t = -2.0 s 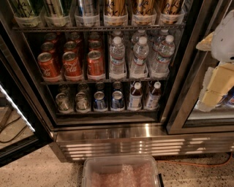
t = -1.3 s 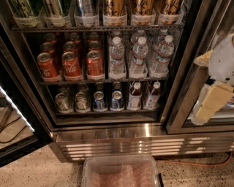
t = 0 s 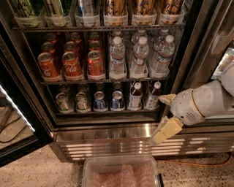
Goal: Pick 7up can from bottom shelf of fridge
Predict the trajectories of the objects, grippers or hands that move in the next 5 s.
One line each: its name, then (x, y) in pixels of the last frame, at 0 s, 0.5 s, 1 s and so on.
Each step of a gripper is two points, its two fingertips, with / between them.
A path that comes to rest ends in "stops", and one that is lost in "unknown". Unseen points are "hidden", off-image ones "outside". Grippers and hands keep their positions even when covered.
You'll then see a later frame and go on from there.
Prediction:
yellow-fingered robot gripper: (159, 98)/(152, 143) (143, 104)/(135, 147) (124, 106)/(117, 147) (118, 106)/(111, 147) (111, 106)/(103, 146) (104, 106)/(94, 143) (98, 105)/(86, 141) (96, 102)/(82, 136) (94, 100)/(78, 131) (89, 103)/(77, 127) (88, 103)/(76, 126)

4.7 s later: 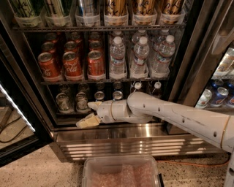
yellow-fingered robot gripper: (88, 104)/(77, 125) (88, 102)/(75, 127) (87, 99)/(73, 126) (85, 97)/(70, 125) (86, 95)/(71, 123) (90, 94)/(73, 121) (80, 101)/(65, 128) (66, 110)/(54, 138) (57, 115)/(48, 143) (60, 111)/(49, 140) (58, 112)/(48, 140)

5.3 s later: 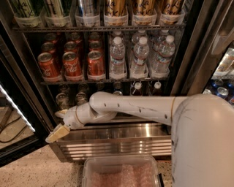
yellow-fingered robot gripper: (56, 114)/(47, 141) (64, 102)/(53, 140) (71, 92)/(58, 130) (71, 93)/(59, 129) (71, 92)/(57, 131) (68, 92)/(55, 128) (67, 91)/(54, 126) (65, 90)/(53, 123) (63, 88)/(51, 119) (61, 91)/(52, 113) (60, 93)/(53, 109)

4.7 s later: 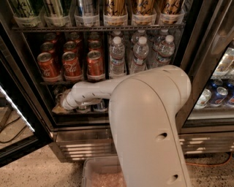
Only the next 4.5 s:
silver-green 7up can: (64, 102) (64, 102) (64, 102) (63, 101) (63, 101) (63, 102) (66, 103) (72, 108) (84, 106) (94, 104)
second silver-green 7up can: (61, 94) (61, 94) (61, 94) (61, 95) (62, 96) (62, 99) (63, 104) stops
yellow-fingered robot gripper: (61, 92)/(53, 111) (60, 93)/(53, 109) (59, 94)/(54, 106) (58, 93)/(54, 106) (58, 91)/(52, 106) (59, 90)/(52, 106) (61, 91)/(54, 107) (66, 95)/(59, 111) (78, 92)/(71, 108) (89, 89)/(81, 105)

